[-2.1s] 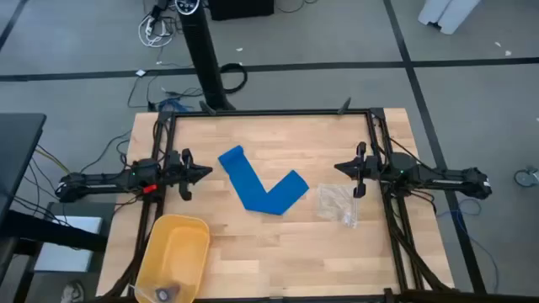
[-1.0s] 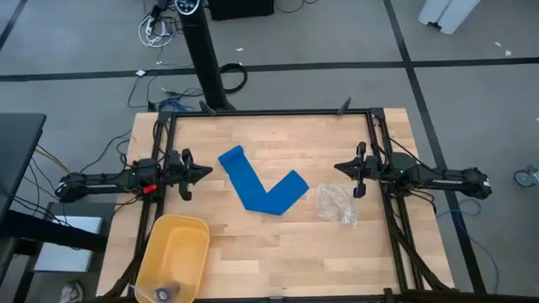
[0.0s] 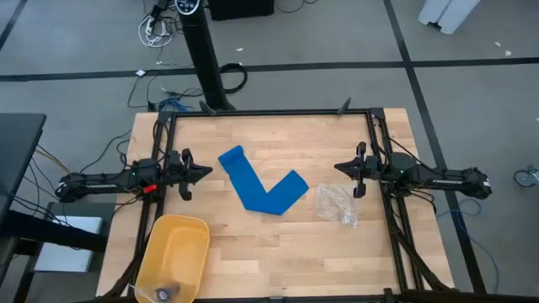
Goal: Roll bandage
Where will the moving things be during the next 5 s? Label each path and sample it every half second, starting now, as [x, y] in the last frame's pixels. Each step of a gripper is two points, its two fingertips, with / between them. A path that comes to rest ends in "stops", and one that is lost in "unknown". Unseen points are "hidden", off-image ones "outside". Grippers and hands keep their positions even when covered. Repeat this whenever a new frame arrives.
robot's left gripper: [213, 170]/[213, 171] [211, 164]/[211, 164] [210, 170]/[210, 171] [235, 173]/[235, 180] [271, 177]/[271, 184] [290, 168]/[292, 172] [290, 166]/[292, 170] [291, 170]/[293, 175] [293, 172]/[294, 175] [299, 180]/[299, 181] [301, 204]/[301, 204]

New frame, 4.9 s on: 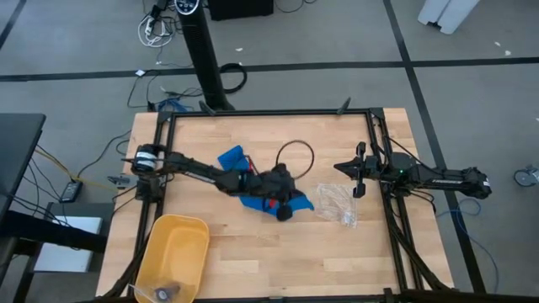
blue bandage: [261, 191] [258, 195] [259, 201] [261, 207] stops
robot's left gripper: [302, 195]/[302, 195] [291, 229]/[291, 229] [277, 242]/[277, 242] [285, 266]/[285, 267] [291, 270]/[290, 279] [276, 225]/[278, 233] [230, 186]/[230, 186] [229, 174]/[229, 174] [222, 163]/[229, 163] [224, 163]/[232, 163] [224, 160]/[232, 160]

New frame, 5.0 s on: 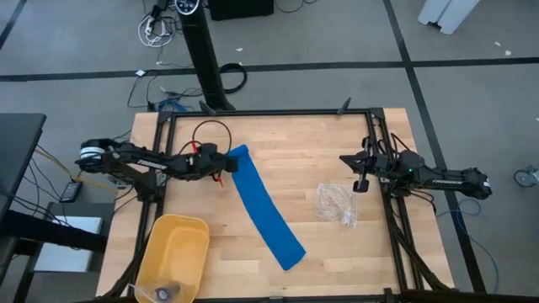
blue bandage: [264, 208] [264, 208] [265, 207] [266, 206] [268, 207] [270, 209] [273, 211] [275, 212] stops
robot's left gripper: [224, 160]/[232, 160] [228, 160]/[236, 161] [231, 160]/[237, 161] [236, 162]/[237, 162] [241, 165]/[242, 165] [249, 167]/[249, 168] [257, 172]/[257, 173] [272, 172]/[272, 173] stops
robot's right gripper: [340, 157]/[340, 157] [339, 157]/[339, 157] [339, 158]/[339, 157] [339, 158]/[339, 157] [339, 158]/[339, 158] [339, 158]/[339, 157] [330, 161]/[330, 160] [305, 161]/[305, 161] [301, 166]/[301, 166] [301, 163]/[301, 163] [298, 166]/[298, 166]

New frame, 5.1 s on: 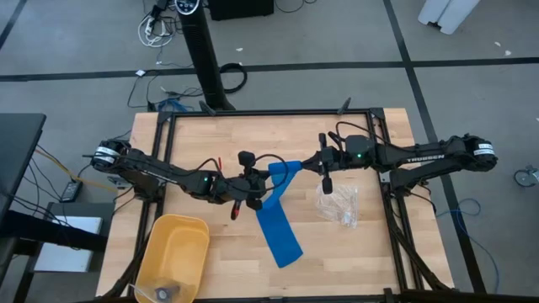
robot's left gripper: [271, 171]/[271, 172] [272, 173]/[272, 174] [276, 176]/[276, 177] [273, 172]/[273, 173] [271, 171]/[271, 172] [270, 173]/[270, 174] [269, 173]/[270, 174] [265, 172]/[265, 173] [263, 171]/[264, 172] [260, 170]/[260, 170] [264, 176]/[264, 176]
robot's right gripper: [298, 167]/[298, 167] [296, 170]/[296, 170] [296, 165]/[296, 165] [298, 179]/[298, 179] [297, 175]/[297, 175] [296, 171]/[296, 171] [296, 171]/[296, 170] [297, 170]/[297, 170] [297, 172]/[297, 172] [303, 176]/[303, 176] [312, 180]/[312, 180]

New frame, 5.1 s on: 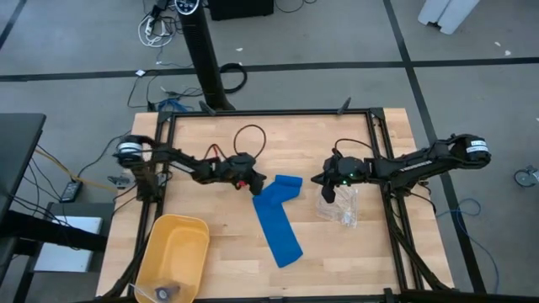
robot's left gripper: [266, 178]/[266, 178] [272, 177]/[272, 177] [272, 177]/[272, 177] [272, 177]/[272, 177] [272, 176]/[272, 176] [272, 177]/[272, 177] [276, 177]/[276, 177] [282, 187]/[282, 187] [282, 186]/[282, 186] [283, 175]/[283, 176] [283, 178]/[283, 178]
robot's right gripper: [312, 180]/[312, 180] [304, 180]/[304, 180] [299, 182]/[299, 182] [299, 182]/[299, 182] [300, 181]/[300, 181] [299, 182]/[299, 182] [298, 183]/[298, 183] [299, 177]/[299, 177] [302, 178]/[302, 178] [304, 183]/[304, 183] [303, 177]/[303, 177]

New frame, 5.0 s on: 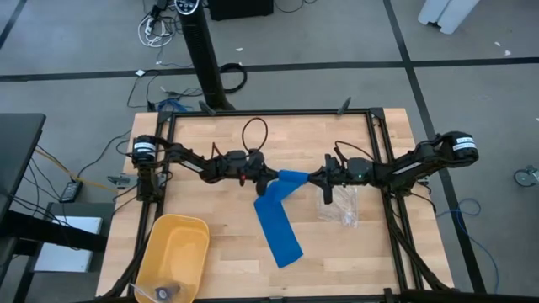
robot's left gripper: [283, 178]/[283, 179] [279, 173]/[279, 173] [275, 170]/[275, 170] [275, 172]/[275, 173] [275, 168]/[275, 168] stops
robot's right gripper: [303, 176]/[303, 176] [302, 176]/[302, 175] [297, 171]/[297, 171] [300, 167]/[300, 167] stops

